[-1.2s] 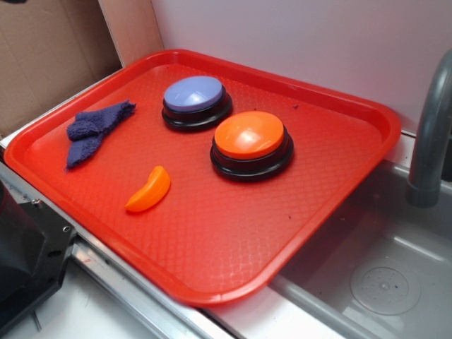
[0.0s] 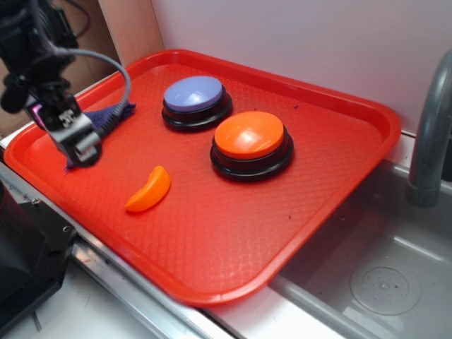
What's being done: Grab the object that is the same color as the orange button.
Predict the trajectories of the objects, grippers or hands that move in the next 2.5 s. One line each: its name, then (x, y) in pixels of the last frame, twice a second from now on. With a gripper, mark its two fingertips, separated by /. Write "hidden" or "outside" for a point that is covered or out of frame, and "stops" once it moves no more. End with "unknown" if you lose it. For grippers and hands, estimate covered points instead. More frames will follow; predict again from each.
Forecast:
robot's right gripper: (61, 128)/(89, 152) (109, 174)/(143, 201) (121, 195)/(155, 221) (138, 194)/(171, 217) (144, 198)/(168, 214) (147, 202)/(166, 215)

